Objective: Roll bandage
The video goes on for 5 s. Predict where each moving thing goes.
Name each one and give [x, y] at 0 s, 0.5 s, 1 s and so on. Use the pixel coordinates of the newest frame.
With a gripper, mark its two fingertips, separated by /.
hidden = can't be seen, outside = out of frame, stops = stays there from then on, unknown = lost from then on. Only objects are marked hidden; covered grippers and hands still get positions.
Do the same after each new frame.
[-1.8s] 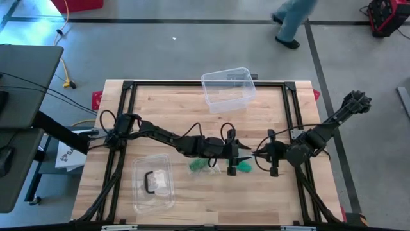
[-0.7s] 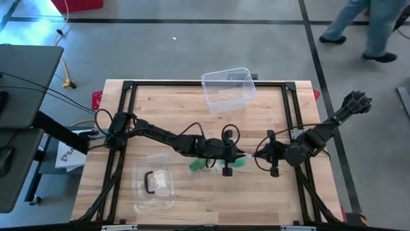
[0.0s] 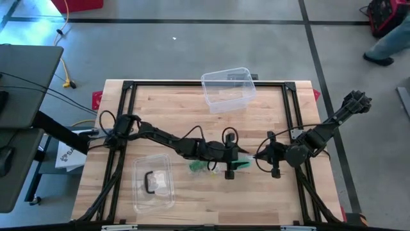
green bandage in plastic bag: [241, 163] [242, 163] [229, 162] [228, 163] [227, 165] [226, 166] [229, 165] [231, 164] [232, 158] [227, 130] [223, 102]
robot's left gripper: [248, 152]/[248, 162] [249, 155]/[249, 158] [240, 155]/[240, 157] [233, 158]/[233, 160] [233, 159]/[234, 160] [231, 160]/[231, 161] [223, 163]/[224, 164] [221, 156]/[222, 163] [232, 156]/[233, 159] [229, 92]/[229, 92] [217, 78]/[218, 81]
robot's right gripper: [253, 157]/[253, 157] [253, 157]/[253, 157] [254, 158]/[254, 158] [248, 163]/[248, 161] [235, 164]/[235, 159] [239, 160]/[239, 160] [245, 157]/[245, 157] [245, 157]/[245, 157] [245, 157]/[245, 157] [265, 123]/[269, 114] [272, 119]/[276, 108]

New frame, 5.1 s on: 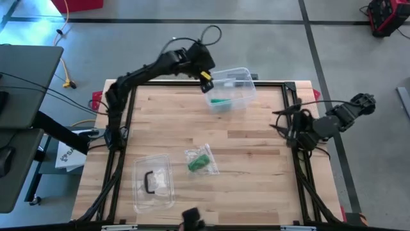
green bandage in plastic bag: [201, 161] [201, 161] [201, 161] [200, 161] [206, 142] [218, 111] [227, 86] [229, 91] [232, 94] stops
clear lid with black handle: [153, 184] [153, 184] [153, 184] [153, 184] [153, 184] [153, 184] [153, 184] [153, 182] [162, 175] [205, 147] [214, 146]
robot's left gripper: [211, 74]/[214, 79] [197, 137]/[200, 144] [189, 164]/[192, 168] [188, 164]/[191, 168] [188, 166]/[191, 169] [178, 144]/[181, 148] [176, 146]/[179, 150] [167, 170]/[170, 173] [149, 191]/[154, 192] [191, 161]/[192, 163] [188, 150]/[188, 151]
robot's right gripper: [269, 124]/[272, 113] [239, 159]/[233, 150] [217, 172]/[212, 164] [212, 166]/[208, 160] [204, 167]/[204, 166] [220, 124]/[220, 124] [235, 87]/[235, 87] [237, 84]/[239, 77] [243, 90]/[244, 78] [246, 137]/[242, 127] [218, 145]/[213, 137]

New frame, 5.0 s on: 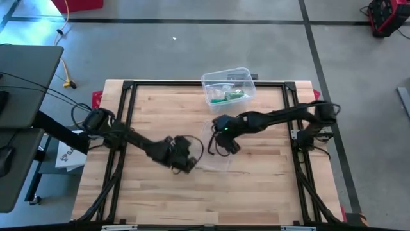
clear lid with black handle: [214, 146] [215, 141] [215, 137] [211, 141] [207, 145] [203, 148] [204, 148] [205, 149] [206, 150] [208, 154] [208, 158]
robot's left gripper: [188, 150]/[188, 151] [195, 146]/[195, 146] [193, 147]/[193, 147] [186, 150]/[186, 150] [182, 147]/[182, 147] [194, 148]/[194, 148] [198, 151]/[198, 151] [199, 148]/[199, 148] [198, 143]/[198, 143] [194, 145]/[194, 145] [190, 148]/[190, 148]
robot's right gripper: [218, 145]/[213, 137] [211, 142]/[206, 135] [204, 142]/[200, 135] [201, 146]/[199, 138] [200, 146]/[198, 138] [199, 148]/[197, 140] [200, 148]/[198, 140] [199, 149]/[197, 142] [200, 149]/[198, 141] [203, 156]/[197, 153] [203, 163]/[198, 159]

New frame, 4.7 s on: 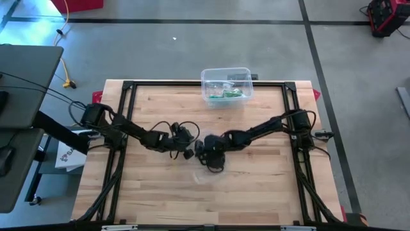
clear lid with black handle: [209, 157] [207, 159] [205, 160] [203, 160] [201, 160] [201, 160] [207, 159] [211, 159] [213, 157] [215, 156] [224, 117]
robot's left gripper: [194, 137]/[194, 137] [191, 157]/[191, 157] [196, 153]/[196, 153] [196, 151]/[196, 151] [188, 151]/[188, 151] [194, 157]/[194, 157] [195, 158]/[195, 158] [195, 157]/[195, 157] [192, 155]/[192, 155] [191, 144]/[191, 144] [185, 122]/[185, 122]
robot's right gripper: [204, 160]/[198, 158] [205, 161]/[199, 158] [200, 163]/[194, 160] [195, 157]/[193, 151] [195, 155]/[193, 150] [195, 157]/[193, 153] [204, 160]/[201, 153] [207, 159]/[203, 153] [210, 159]/[208, 156] [214, 158]/[213, 157] [230, 97]/[230, 97]

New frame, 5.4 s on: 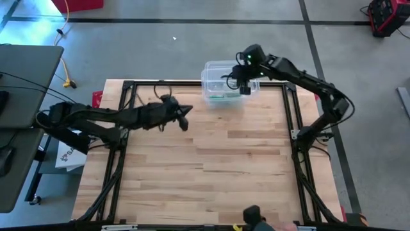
clear lid with black handle: [232, 78] [225, 83] [225, 82] [225, 80] [225, 82] [225, 83] [226, 83] stops
robot's left gripper: [192, 108]/[192, 108] [196, 97]/[196, 97] [197, 97]/[197, 97] [198, 97]/[198, 97] [198, 98]/[198, 98] [199, 98]/[199, 98] [202, 89]/[202, 89] [213, 92]/[213, 92] [214, 93]/[214, 93] [211, 86]/[211, 86] [178, 95]/[178, 95]
robot's right gripper: [231, 78]/[231, 77] [225, 83]/[225, 83] [228, 80]/[228, 79] [225, 81]/[225, 79] [225, 82]/[225, 81] [224, 84]/[224, 82] [232, 73]/[232, 67] [225, 86]/[224, 84] [227, 73]/[227, 73] [223, 78]/[223, 78] [250, 86]/[250, 86]

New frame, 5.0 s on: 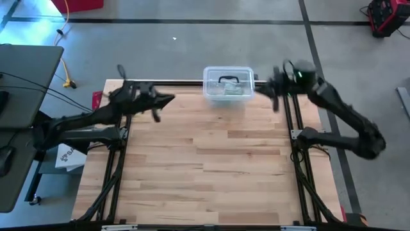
robot's left gripper: [178, 95]/[178, 95] [167, 118]/[167, 118] [166, 115]/[166, 115] [170, 127]/[170, 127] [163, 130]/[163, 130] [159, 131]/[159, 131] [162, 142]/[162, 142] stops
robot's right gripper: [250, 86]/[250, 86] [265, 116]/[265, 116] [259, 118]/[259, 118] [256, 125]/[256, 125] [256, 126]/[256, 126] [258, 133]/[258, 133] [258, 133]/[258, 133] [259, 142]/[259, 142] stops

